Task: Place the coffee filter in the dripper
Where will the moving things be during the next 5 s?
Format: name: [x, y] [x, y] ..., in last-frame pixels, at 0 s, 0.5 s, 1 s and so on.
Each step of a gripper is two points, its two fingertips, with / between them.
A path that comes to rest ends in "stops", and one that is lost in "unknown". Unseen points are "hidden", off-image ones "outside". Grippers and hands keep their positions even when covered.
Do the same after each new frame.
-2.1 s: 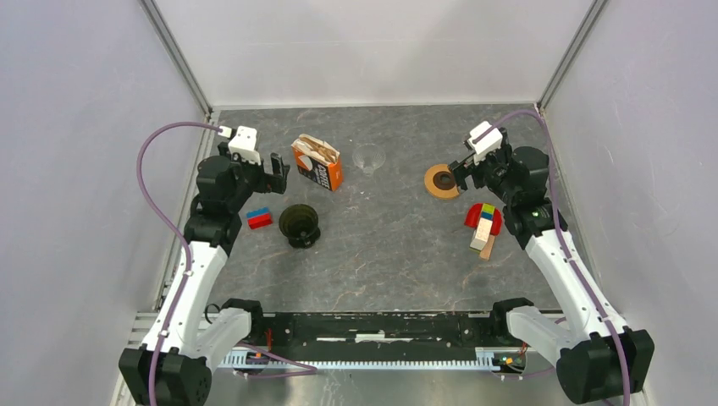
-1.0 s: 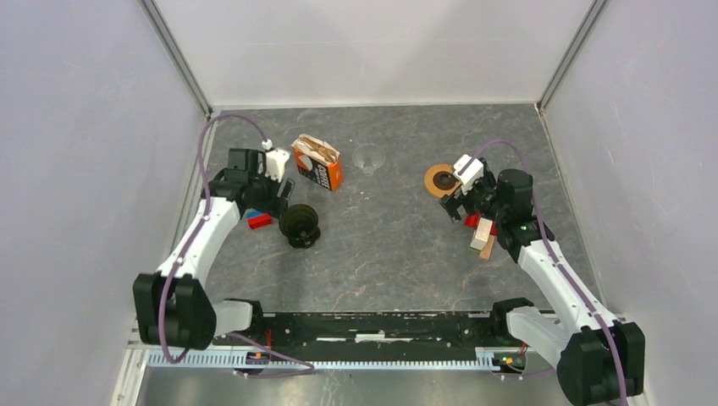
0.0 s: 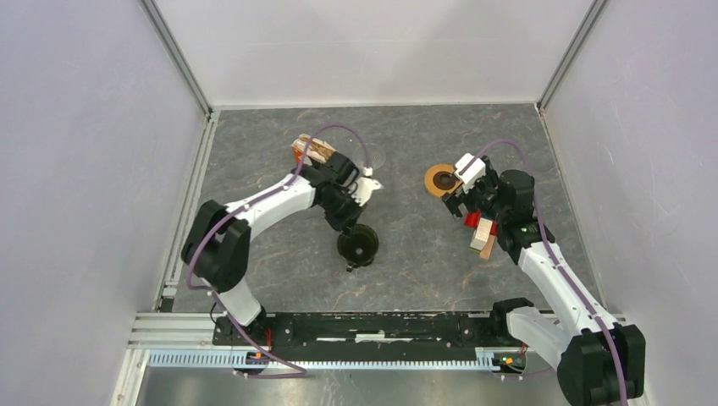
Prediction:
dark green glass server: [358, 246] [378, 251] stops
wooden dripper ring: [443, 182] [443, 182] [443, 182] [443, 182] [443, 182] [443, 182] [443, 180] [437, 176] [425, 165] [412, 163] [403, 164]
robot's left gripper: [350, 234]/[350, 234] [371, 241]/[374, 244] [358, 214]/[374, 233] [339, 194]/[357, 217] [336, 194]/[355, 217] [335, 192]/[354, 216] [334, 193]/[353, 216] [331, 190]/[351, 212] [360, 165]/[382, 182] [389, 154]/[405, 160] [401, 162]/[403, 163]
robot's right gripper: [442, 196]/[466, 172] [451, 197]/[477, 175] [447, 195]/[471, 175] [432, 175]/[446, 164] [432, 183]/[442, 175] [433, 184]/[442, 178] [435, 183]/[440, 179] [436, 177]/[436, 177] [424, 165]/[424, 165] [409, 168]/[409, 168] [410, 168]/[410, 168]

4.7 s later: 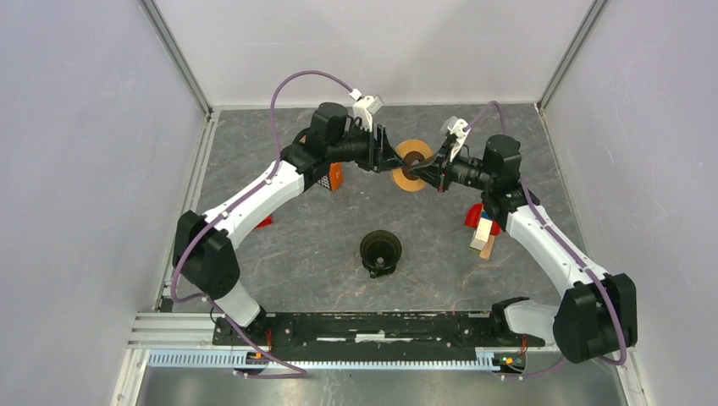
wooden dripper ring: [413, 165] [397, 164] [371, 171] [364, 167] [371, 169] [385, 169] [402, 165] [398, 191] [388, 225] [384, 236] [384, 239]
robot's left gripper: [395, 160]/[405, 163] [395, 163]/[395, 163] [362, 165]/[362, 165] [357, 174]/[357, 174] [369, 179]/[369, 179] [372, 183]/[372, 183] [366, 180]/[369, 201] [350, 151]/[368, 182] [358, 169]/[374, 192] [356, 180]/[372, 202] [357, 179]/[372, 200]
robot's right gripper: [410, 168]/[410, 168] [408, 177]/[417, 163] [405, 152]/[422, 135] [397, 168]/[408, 163] [389, 169]/[396, 167] [387, 172]/[388, 172] [409, 169]/[409, 169] [415, 194]/[415, 193] [399, 226]/[399, 226] [396, 237]/[396, 237] [395, 239]/[396, 240]

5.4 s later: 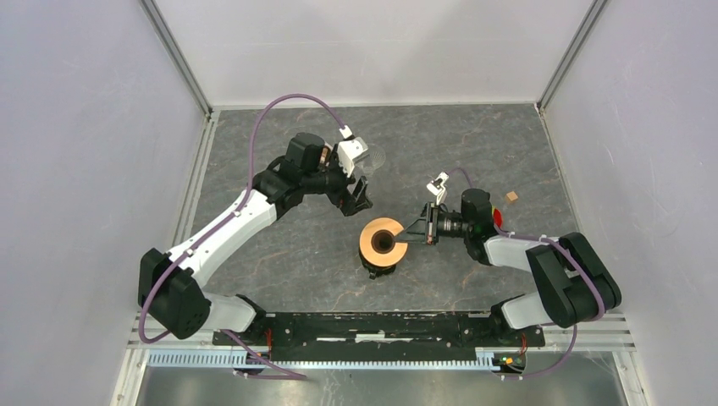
robot's left gripper: [356, 182]/[372, 204] [362, 198]/[372, 217] [366, 216]/[374, 227] [369, 221]/[371, 224] [369, 229]/[372, 231] [368, 227]/[371, 229] stops
robot's right gripper: [395, 238]/[395, 238] [394, 233]/[394, 233] [393, 232]/[394, 232] [393, 234]/[394, 234] [395, 241]/[395, 241] [393, 238]/[395, 239] [393, 235]/[396, 236] [392, 231]/[396, 232] [393, 226]/[398, 226] [393, 225]/[402, 224] [399, 232]/[408, 219]

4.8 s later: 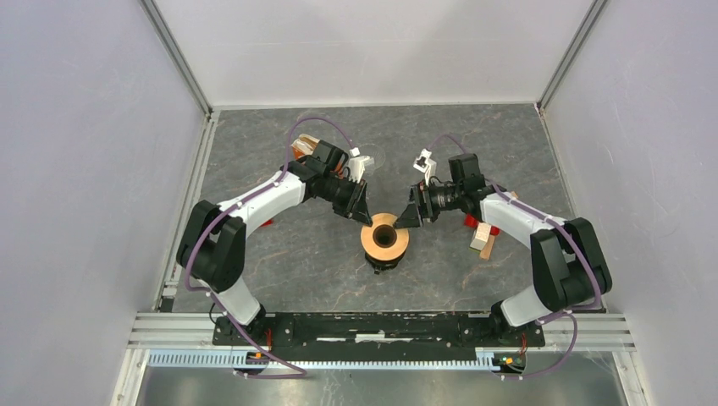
robot's left gripper: [368, 223]/[371, 224] [368, 222]/[371, 223] [367, 222]/[370, 223] [366, 221]/[369, 222] [365, 221]/[367, 222] [361, 222]/[366, 224] [360, 223]/[365, 225] [359, 223]/[364, 226] [358, 223]/[363, 226] [346, 170]/[362, 178] [358, 135]/[370, 139]
robot's right gripper: [394, 225]/[404, 217] [410, 242]/[415, 217] [409, 262]/[413, 232] [397, 256]/[404, 228] [397, 251]/[407, 224] [395, 253]/[401, 223] [394, 254]/[398, 226] [393, 254]/[397, 227] [396, 254]/[401, 224] [403, 236]/[413, 207] [413, 231]/[426, 204]

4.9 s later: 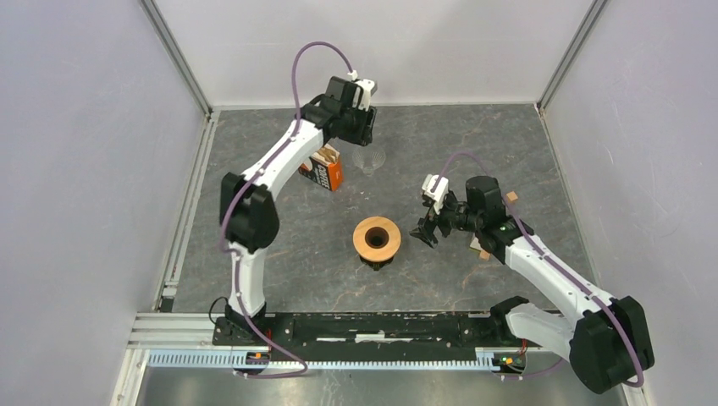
clear glass cone: [368, 158] [368, 158] [368, 158] [370, 158] [373, 158] [369, 188] [374, 223] [379, 225] stops
robot's left gripper: [358, 136]/[371, 140] [349, 144]/[362, 148] [351, 152]/[359, 154] [357, 153]/[358, 154] [363, 152]/[363, 152] [356, 155]/[356, 155] [364, 215]/[364, 215] [368, 213]/[368, 213] [369, 215]/[369, 215] stops
robot's right gripper: [410, 231]/[423, 204] [414, 231]/[427, 204] [415, 231]/[428, 205] [416, 230]/[429, 205] [417, 229]/[431, 204] [416, 190]/[431, 159] [400, 198]/[408, 171] [393, 213]/[400, 188] [391, 223]/[398, 199] [390, 225]/[396, 202] [389, 231]/[394, 211]

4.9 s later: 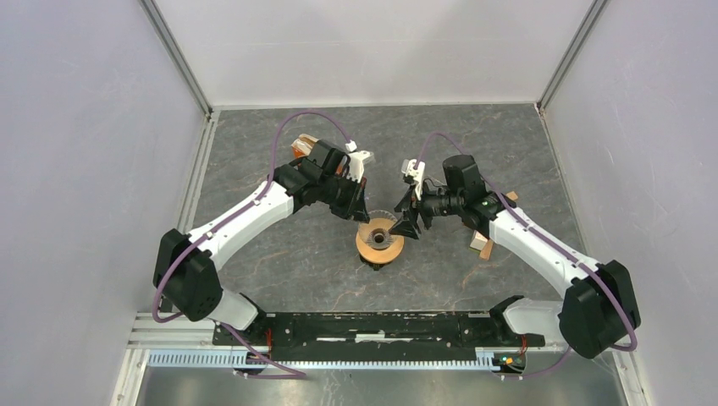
robot's right gripper: [389, 231]/[395, 210] [387, 232]/[392, 212] [386, 232]/[392, 213] [385, 231]/[389, 215] [383, 231]/[387, 218] [382, 229]/[385, 218] [381, 229]/[384, 218] stops

